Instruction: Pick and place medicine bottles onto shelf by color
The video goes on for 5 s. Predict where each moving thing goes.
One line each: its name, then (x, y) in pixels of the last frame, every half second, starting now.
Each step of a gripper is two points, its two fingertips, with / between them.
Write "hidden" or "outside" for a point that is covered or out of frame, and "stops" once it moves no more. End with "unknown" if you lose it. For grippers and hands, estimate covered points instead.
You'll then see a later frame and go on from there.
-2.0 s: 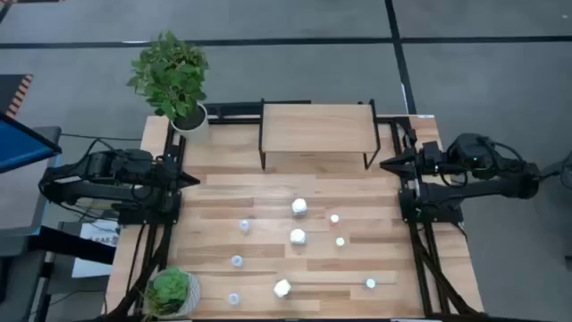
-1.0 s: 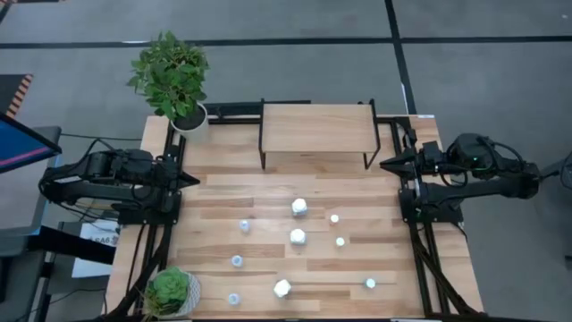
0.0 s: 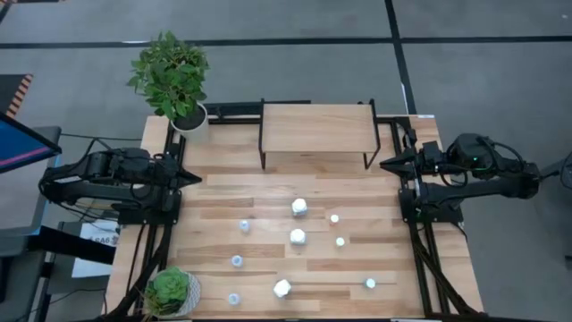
robot's left gripper: (204, 180)/(204, 180) (207, 174)/(207, 174) (207, 170)/(207, 170) (208, 164)/(208, 166) (228, 158)/(230, 171) (242, 162)/(244, 175) (250, 168)/(252, 181) (256, 174)/(258, 186) stops
robot's right gripper: (379, 167)/(379, 164) (379, 167)/(379, 164) (379, 167)/(379, 164) (380, 165)/(379, 162) (368, 169)/(367, 163) (343, 198)/(342, 184) (339, 220)/(338, 208) (336, 222)/(336, 210) (332, 225)/(332, 213) stops

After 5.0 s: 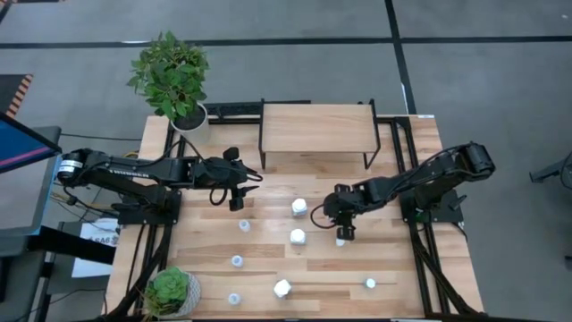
red medicine bottle with white cap: (334, 220) hidden hidden hidden hidden hidden hidden (348, 108) stops
robot's right gripper: (330, 222)/(330, 217) (328, 210)/(326, 205) (328, 147)/(327, 141) (352, 101)/(354, 97) (345, 109)/(348, 105) (344, 109)/(348, 103) (342, 109)/(348, 101) (340, 97)/(347, 89) (353, 126)/(358, 118) (373, 183)/(377, 174) (377, 244)/(377, 234)

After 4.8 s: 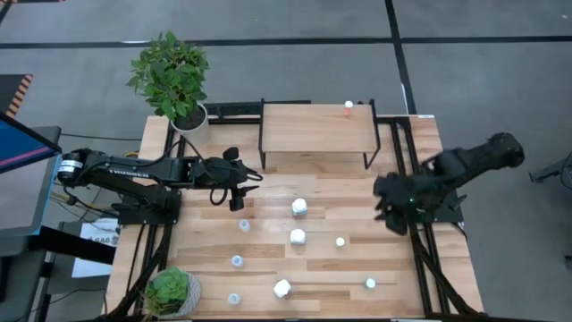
robot's right gripper: (375, 222)/(375, 212) (378, 259)/(380, 250) (381, 289)/(383, 281) (378, 290)/(381, 279) (374, 291)/(377, 276) (366, 289)/(369, 273) (368, 291)/(371, 276) (369, 287)/(370, 280) (361, 282)/(361, 275) (351, 243)/(350, 236) (343, 183)/(343, 177)

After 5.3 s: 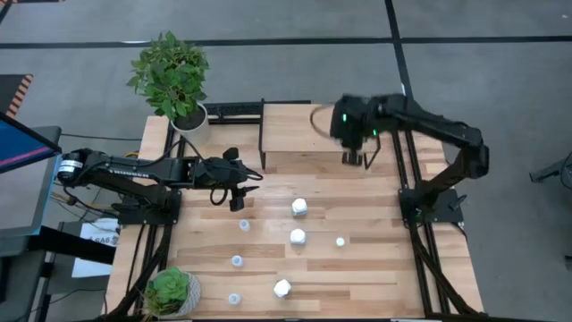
robot's right gripper: (340, 142)/(341, 137) (348, 126)/(349, 121) (346, 127)/(348, 123) (348, 126)/(351, 121) (347, 128)/(351, 119) (348, 122)/(352, 113) (347, 145)/(349, 137) (363, 199)/(363, 190) (368, 235)/(369, 226) (357, 245)/(359, 234) (350, 243)/(350, 228)

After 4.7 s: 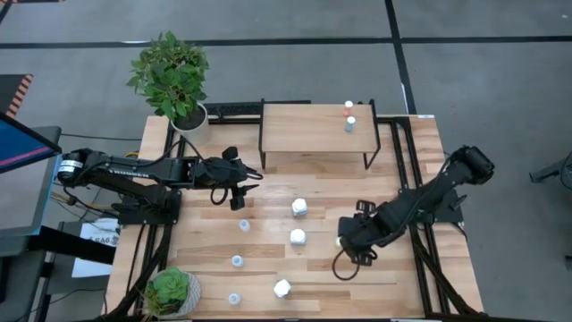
robot's right gripper: (353, 243)/(354, 230) (346, 244)/(347, 229) (345, 248)/(346, 233) (341, 249)/(343, 235) (336, 246)/(338, 231) (336, 247)/(337, 233) (336, 246)/(337, 240) (337, 238)/(337, 232) (337, 199)/(337, 193) (351, 140)/(354, 135) (347, 137)/(351, 133)

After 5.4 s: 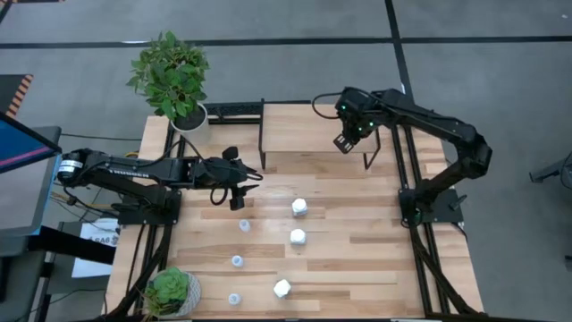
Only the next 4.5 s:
robot's left gripper: (257, 172)/(259, 185) (257, 172)/(259, 185) (257, 172)/(259, 185) (257, 172)/(259, 185) (257, 173)/(259, 185) (257, 173)/(259, 185) (257, 173)/(259, 185) (257, 173)/(259, 185) (247, 201)/(246, 213) (238, 218)/(237, 230)
robot's right gripper: (346, 137)/(349, 133) (348, 136)/(352, 133) (348, 136)/(352, 132) (346, 136)/(350, 132) (345, 135)/(352, 129) (345, 134)/(354, 126) (357, 141)/(365, 131) (371, 177)/(376, 166) (368, 207)/(373, 195) (359, 218)/(364, 206)

